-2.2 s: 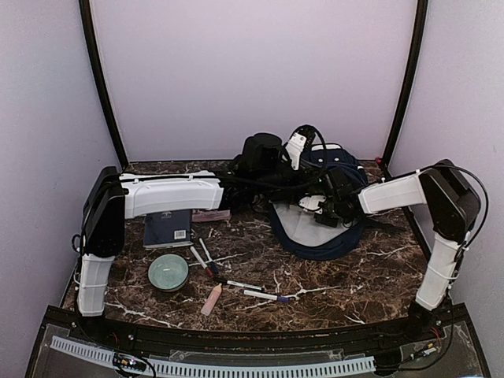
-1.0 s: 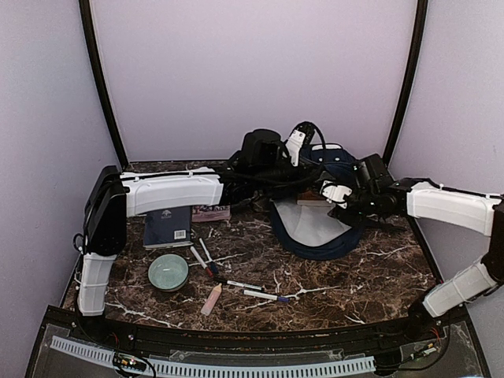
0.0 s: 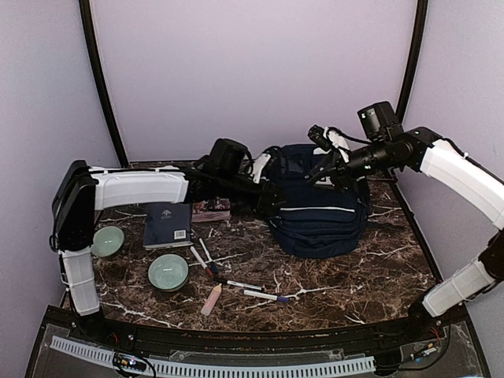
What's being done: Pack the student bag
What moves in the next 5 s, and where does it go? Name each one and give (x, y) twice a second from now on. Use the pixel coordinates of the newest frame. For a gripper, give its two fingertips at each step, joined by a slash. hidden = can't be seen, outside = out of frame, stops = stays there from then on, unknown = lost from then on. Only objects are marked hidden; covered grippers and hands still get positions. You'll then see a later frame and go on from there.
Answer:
robot's left gripper: (278, 198)/(288, 202) (203, 171)/(219, 167) (195, 185)/(211, 178) (190, 188)/(206, 180) (193, 190)/(206, 183) (199, 190)/(208, 182) (208, 201)/(216, 193) (193, 201)/(206, 194) (195, 202)/(209, 195) (198, 204)/(211, 198) (200, 211)/(213, 206)
robot's right gripper: (309, 185)/(312, 175) (250, 187)/(255, 183) (228, 203)/(233, 202) (223, 206)/(228, 207) (225, 205)/(230, 207) (226, 205)/(231, 207) (228, 205)/(232, 206) (230, 205)/(234, 207) (231, 205)/(234, 207) (232, 206)/(240, 213) (230, 205)/(238, 214)

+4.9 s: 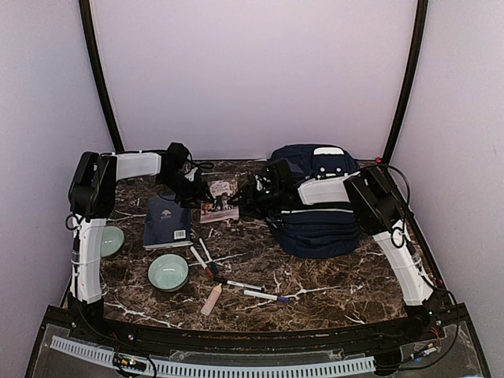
robot's left gripper: (201, 210)/(214, 205) (200, 211)/(213, 206) (199, 211)/(212, 206) (199, 211)/(212, 206) (199, 212)/(212, 207) (199, 215)/(212, 208) (206, 215)/(215, 204) (204, 214)/(215, 198) (208, 214)/(216, 198) (212, 215)/(217, 203) (214, 210)/(215, 209)
robot's right gripper: (230, 204)/(240, 213) (230, 206)/(235, 212) (231, 207)/(237, 213) (229, 200)/(232, 206) (231, 206)/(234, 210) (233, 205)/(233, 206) (235, 201)/(236, 201) (235, 194)/(235, 195) (236, 197)/(236, 197) (240, 205)/(240, 205) (241, 207)/(243, 210)

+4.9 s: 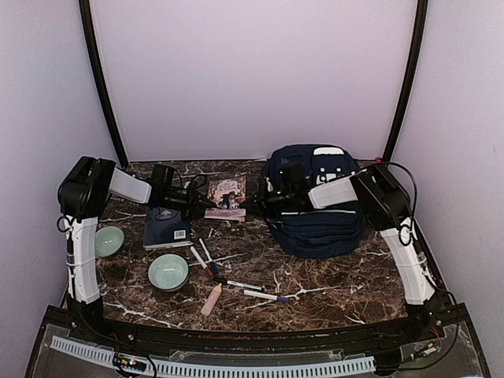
pink illustrated paperback book: (226, 198) (221, 196) (248, 154) (267, 145) (272, 145) (269, 149) (268, 147) (323, 137) (371, 148) (383, 163) (381, 165)
robot's left gripper: (214, 211)/(216, 207) (210, 201)/(210, 200) (232, 165)/(232, 164) (249, 154)/(249, 154) (254, 159)/(254, 158) (250, 166)/(251, 166) (246, 163)/(247, 163) (249, 169)/(261, 166) (317, 213)/(326, 227) (320, 225)/(329, 243) (320, 231)/(326, 244)
robot's right gripper: (242, 207)/(242, 208) (243, 195)/(250, 204) (278, 144)/(285, 147) (288, 159)/(295, 162) (280, 153)/(275, 160) (277, 171)/(277, 174) (278, 176)/(278, 177) (335, 157)/(336, 157) (387, 176)/(388, 176) (388, 189)/(389, 189) (387, 193)/(388, 193)

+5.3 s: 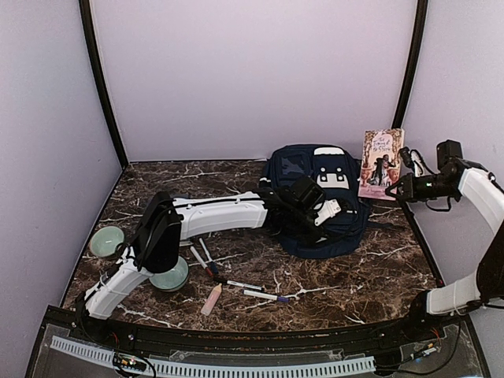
navy blue backpack: (317, 202) (317, 194) (315, 192) (314, 193) (313, 193) (313, 194) (314, 197) (315, 201) (313, 204) stops
pink illustrated paperback book: (381, 165) (371, 157) (348, 181) (330, 207) (317, 219) (307, 205) (315, 195) (314, 199) stops
robot's left gripper: (322, 232)/(323, 233) (315, 203)/(316, 204) (312, 172)/(313, 173) (313, 162)/(314, 163) (313, 157)/(314, 157) (320, 159)/(321, 160) (325, 163)/(327, 164) (319, 164)/(320, 165) stops
robot's right gripper: (387, 191)/(388, 192) (386, 185)/(386, 185) (368, 214)/(368, 213) (351, 239)/(351, 239) (334, 246)/(334, 246) (321, 225)/(322, 225) (326, 212)/(327, 213) (333, 209)/(341, 213) (342, 239)/(347, 237) (331, 239)/(334, 233) (321, 229)/(324, 217)

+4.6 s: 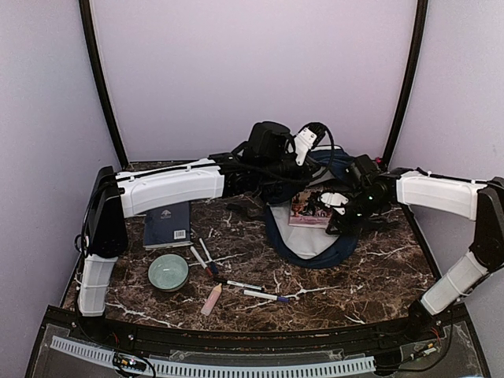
pink illustrated paperback book: (312, 204) (310, 200) (308, 195) (307, 192) (308, 193) hidden hidden hidden hidden hidden hidden
robot's left gripper: (318, 166)/(319, 167) (316, 165)/(318, 166) (315, 165)/(317, 166) (314, 164)/(316, 165) (316, 170)/(317, 171) (313, 192)/(314, 193) (305, 212)/(318, 220) (203, 175)/(227, 179) (139, 202)/(162, 193) (142, 225)/(162, 214) (147, 228)/(165, 217)
robot's right gripper: (327, 232)/(330, 224) (320, 226)/(323, 215) (318, 215)/(321, 205) (315, 208)/(318, 200) (324, 229)/(327, 215) (350, 244)/(352, 230) (336, 195)/(340, 186) (273, 191)/(278, 184) (225, 210)/(231, 205) (210, 215)/(217, 214) (208, 231)/(216, 232)

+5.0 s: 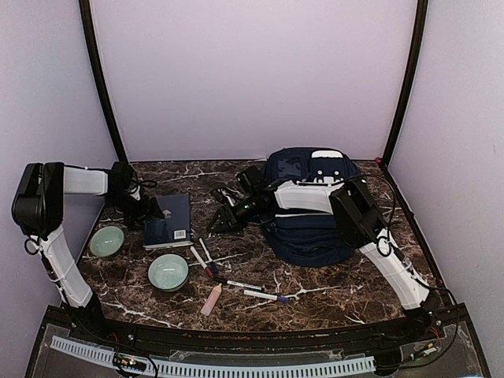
dark blue notebook with barcode: (168, 220) (181, 217) (191, 214) (192, 212) (193, 209) (193, 209) (197, 209) (205, 208) (207, 207) (210, 205) (219, 208)
white marker with blue cap: (209, 256) (217, 254) (223, 253) stops
robot's left gripper: (147, 228)/(165, 217) (164, 223)/(179, 213) (170, 219)/(185, 208) (181, 189)/(194, 177) (173, 194)/(191, 183) (163, 215)/(179, 204) (178, 218)/(189, 203) (186, 216)/(196, 201) (187, 217)/(198, 205) (194, 218)/(204, 206) (197, 218)/(207, 207)
robot's right gripper: (209, 231)/(216, 232) (208, 229)/(216, 230) (212, 225)/(220, 227) (215, 223)/(222, 227) (217, 221)/(224, 226) (219, 219)/(227, 225) (217, 216)/(226, 222) (224, 210)/(230, 220) (224, 209)/(230, 221) (223, 195)/(230, 204) (231, 210)/(242, 218)

